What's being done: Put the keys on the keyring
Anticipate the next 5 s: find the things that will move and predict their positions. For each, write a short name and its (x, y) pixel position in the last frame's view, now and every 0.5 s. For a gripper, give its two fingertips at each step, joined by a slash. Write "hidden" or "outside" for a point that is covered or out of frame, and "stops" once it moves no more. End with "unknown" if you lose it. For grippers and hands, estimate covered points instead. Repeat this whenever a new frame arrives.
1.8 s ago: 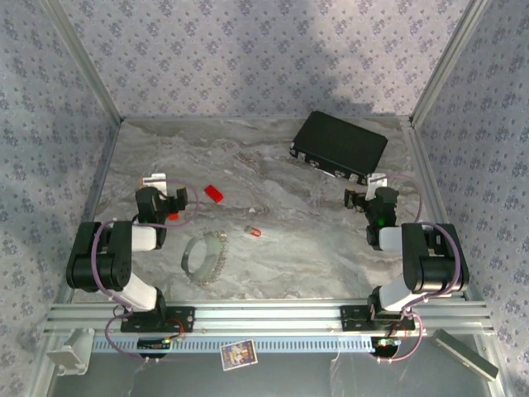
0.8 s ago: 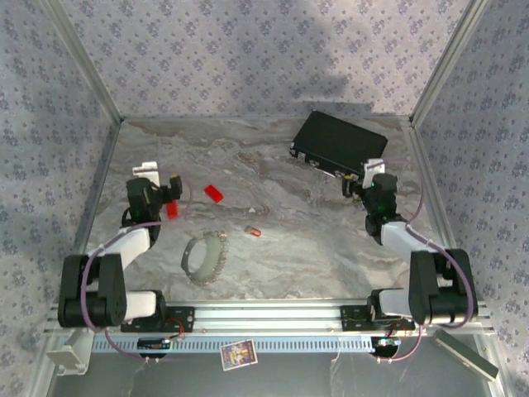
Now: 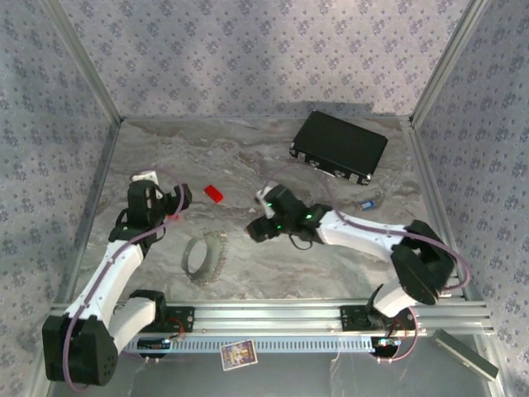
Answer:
metal keyring plate with small rings: (204, 257) (204, 257) (205, 257) (207, 255) (215, 248) (223, 233) (224, 232) (224, 232) (224, 232) (221, 231) (214, 230)
robot's left gripper: (156, 198)/(183, 189) (140, 209)/(167, 195) (139, 211)/(166, 196) (140, 211)/(167, 196) (150, 214)/(176, 201) (166, 235)/(189, 220) (186, 255)/(208, 241) (189, 254)/(206, 248) (195, 245)/(205, 243) (200, 246)/(204, 245) (200, 245)/(201, 245)
robot's right gripper: (253, 228)/(272, 217) (212, 232)/(223, 222) (206, 233)/(212, 228) (208, 230)/(208, 230) (228, 216)/(229, 216) (235, 208)/(243, 203) (249, 192)/(259, 187) (258, 196)/(268, 192) stops

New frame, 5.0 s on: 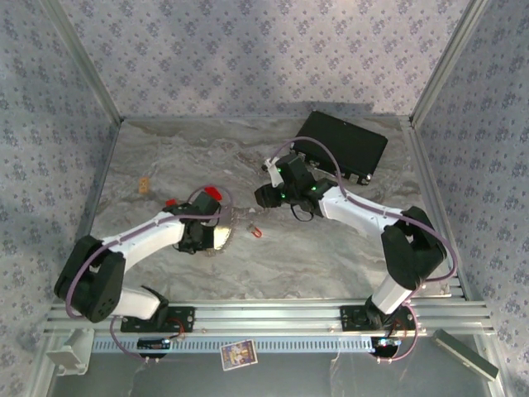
metal keyring plate with small rings: (214, 230) (212, 220) (213, 211) (259, 215) (273, 223) (272, 229) (271, 234) (269, 232) (266, 232) (262, 234) (268, 234)
robot's left gripper: (200, 245)/(201, 245) (193, 218)/(193, 218) (223, 194)/(223, 194) (265, 208)/(265, 208) (273, 207)/(273, 207) (271, 221)/(271, 221) (270, 222)/(270, 222) (268, 222)/(268, 222) (269, 223)/(269, 223) (268, 222)/(268, 222) (267, 216)/(267, 226)
robot's right gripper: (258, 195)/(268, 191) (259, 193)/(269, 189) (267, 183)/(277, 178) (298, 187)/(308, 180) (285, 224)/(291, 213) (277, 227)/(279, 220) (275, 229)/(276, 222) (279, 223)/(280, 215) (271, 227)/(272, 220) (267, 226)/(268, 223) (268, 226)/(268, 226)

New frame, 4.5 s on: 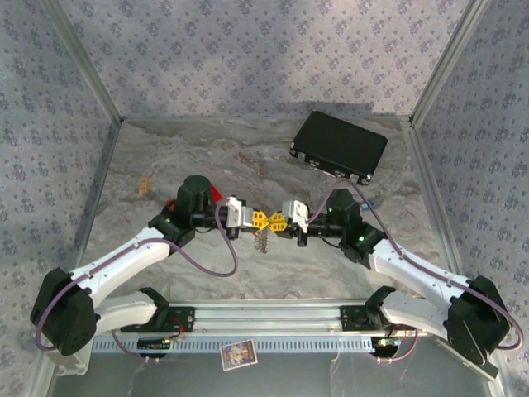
robot's left gripper: (268, 222)/(268, 222) (267, 217)/(267, 225) (263, 224)/(263, 226) (263, 228)/(263, 228) (262, 228)/(262, 228) (262, 225)/(262, 225) (261, 223)/(262, 227) (259, 223)/(260, 227) (261, 228)/(261, 228) stops

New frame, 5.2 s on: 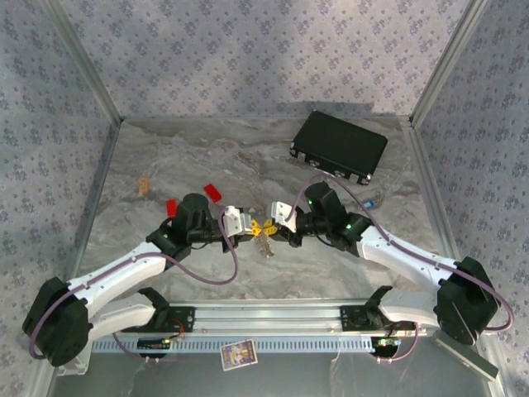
metal keyring plate with small rings: (263, 240) (261, 241) (262, 240) (260, 240) (259, 240) (252, 234) (233, 226) (202, 215) (191, 211) (193, 214) (202, 215)
robot's left gripper: (260, 229)/(260, 229) (260, 229)/(260, 230) (260, 230)/(260, 231) (260, 230)/(260, 231) (260, 230)/(260, 230) (253, 222)/(253, 222) (231, 212)/(231, 213) (190, 201)/(190, 201) (184, 201)/(184, 201) (187, 203)/(187, 204) (204, 204)/(204, 204)
robot's right gripper: (264, 231)/(264, 228) (264, 231)/(264, 230) (263, 231)/(263, 231) (262, 231)/(262, 231) (262, 233)/(262, 227) (278, 209)/(284, 201) (267, 206)/(275, 203) (246, 215)/(255, 210) (241, 224)/(250, 218) (249, 228)/(257, 222) (271, 240)/(279, 235)

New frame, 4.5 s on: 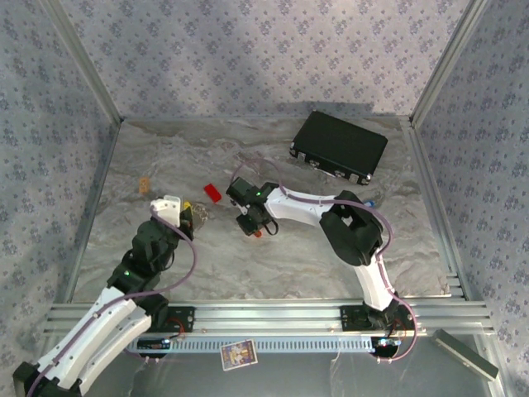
metal keyring plate with small rings: (193, 214) (202, 215) (211, 215) (218, 215) (218, 214) (219, 214) (218, 214) (218, 215) (222, 216) (231, 222) (240, 229)
key with red tag: (254, 230) (255, 231) (256, 231) (257, 232) (257, 232) (257, 232) (257, 232) (257, 232) (257, 229) (260, 222) (262, 215)
robot's left gripper: (187, 203)/(187, 203) (203, 204)/(203, 204) (213, 203)/(213, 203) (213, 201)/(213, 201) (212, 201)/(212, 201) (212, 201)/(212, 201) (212, 201)/(212, 201) (212, 201)/(212, 201) (212, 201)/(212, 201) (217, 203)/(217, 203) (238, 215)/(238, 215)
robot's right gripper: (249, 228)/(257, 222) (270, 239)/(277, 234) (276, 236)/(286, 231) (252, 224)/(263, 223) (248, 225)/(256, 224) (252, 225)/(256, 225) (252, 225)/(255, 225) (253, 226)/(256, 226) (256, 224)/(256, 224) (267, 206)/(267, 205) (268, 201)/(268, 201)

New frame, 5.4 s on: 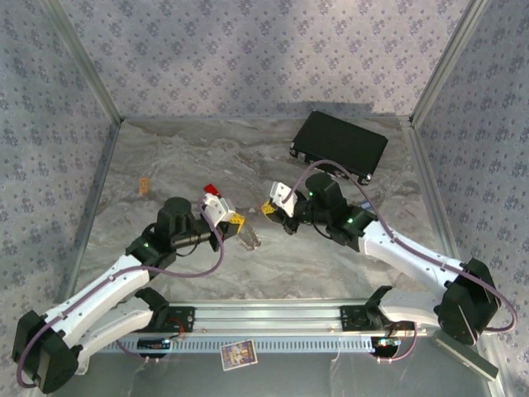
key with red tag: (264, 211) (255, 221) stops
robot's right gripper: (263, 210)/(263, 209) (257, 217)/(257, 217) (255, 221)/(255, 220) (255, 217)/(255, 217) stops

